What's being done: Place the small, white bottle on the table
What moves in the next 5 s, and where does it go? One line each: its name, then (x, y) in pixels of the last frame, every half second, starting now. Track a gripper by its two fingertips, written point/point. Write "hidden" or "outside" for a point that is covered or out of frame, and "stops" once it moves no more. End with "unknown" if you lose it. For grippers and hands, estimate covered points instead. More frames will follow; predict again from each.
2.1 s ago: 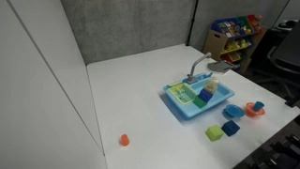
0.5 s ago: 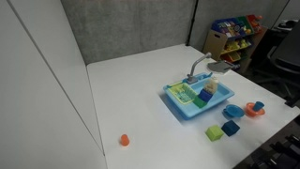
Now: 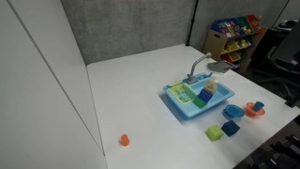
small white bottle: (211, 85) (211, 85) (211, 85) (211, 85) (211, 85) (211, 85) (211, 84) (214, 81) (223, 74) (233, 66) (244, 61)
gripper: outside/(288, 71) (279, 75)/(266, 77) (258, 76)/(245, 78) (239, 76)/(226, 78) (226, 77)/(215, 79) (222, 79)/(211, 82) (216, 83)/(212, 84) (215, 79)/(211, 80) (223, 71)/(219, 72) (236, 65)/(232, 65) (248, 60)/(243, 60)

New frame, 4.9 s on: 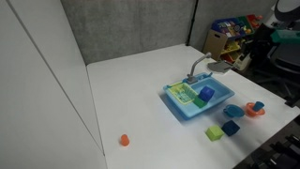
small white bottle: (242, 61) (252, 62) (259, 65) (259, 72) (255, 78) (250, 82) (246, 86) (243, 90) (242, 92) stops
gripper: (246, 60)/(241, 61) (258, 58)/(253, 58) (264, 64)/(259, 64) (263, 72)/(258, 72) (259, 78)/(254, 77) (253, 82)/(248, 81) (249, 86)/(244, 86) (246, 91)/(241, 90) (246, 91)/(239, 89) (249, 83)/(236, 80) (249, 79)/(235, 77)

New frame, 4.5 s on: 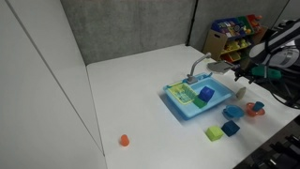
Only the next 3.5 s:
gripper: (249, 83)/(236, 81) (249, 79)/(235, 77) (251, 77)/(237, 77) (257, 73)/(241, 74) (262, 65)/(245, 67) (272, 55)/(255, 59) (288, 41)/(274, 46) (294, 40)/(281, 45)

